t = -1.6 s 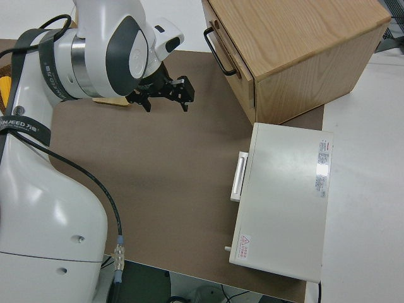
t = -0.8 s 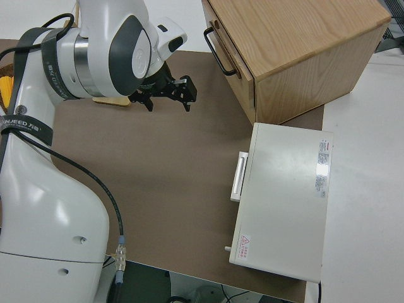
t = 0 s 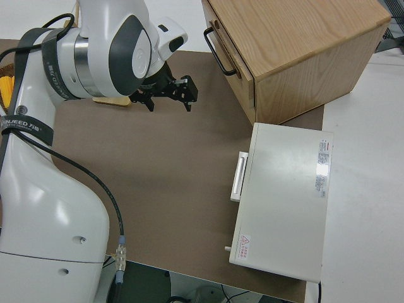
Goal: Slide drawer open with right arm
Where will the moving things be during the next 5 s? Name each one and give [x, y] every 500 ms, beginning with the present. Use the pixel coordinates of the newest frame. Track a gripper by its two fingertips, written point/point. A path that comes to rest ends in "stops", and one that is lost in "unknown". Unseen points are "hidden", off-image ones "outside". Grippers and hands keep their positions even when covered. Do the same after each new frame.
robot's right gripper: [189, 109]/[154, 109] [192, 104]/[159, 110] [179, 97]/[154, 110] [171, 88]/[154, 108] [161, 69]/[156, 95] [165, 50]/[169, 77] [182, 40]/[188, 65] [208, 40]/[213, 64] [213, 40]/[216, 62] [213, 37]/[217, 59] [217, 36]/[220, 56]

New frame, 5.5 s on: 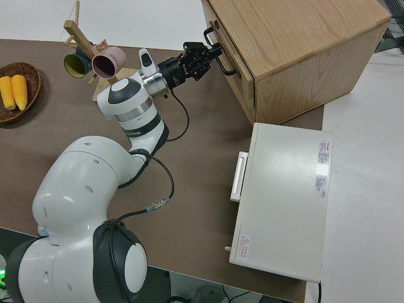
wooden drawer with black handle: [269, 39] [258, 45] [246, 50] [233, 56] [216, 65] [199, 73] [189, 78] stops
small green carton: hidden hidden hidden [217, 73] [200, 81] [183, 90] [172, 95] stops
robot's right gripper: [222, 44]/[223, 49] [221, 44]/[222, 49] [206, 52]/[207, 56] [180, 65]/[181, 69] [165, 72]/[167, 76] [147, 81]/[150, 85] [137, 87]/[140, 91] [135, 87]/[140, 94] [124, 84]/[137, 102] [114, 86]/[126, 103] [101, 90]/[112, 107]

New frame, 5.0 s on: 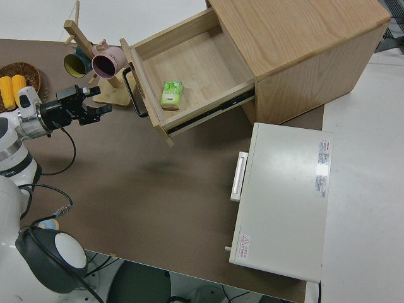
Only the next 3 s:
robot's right gripper: [101, 90]/[112, 107] [97, 97]/[100, 113] [101, 102]/[89, 113] [120, 104]/[96, 108] [150, 98]/[117, 100] [185, 105]/[150, 105] [194, 108]/[159, 107]

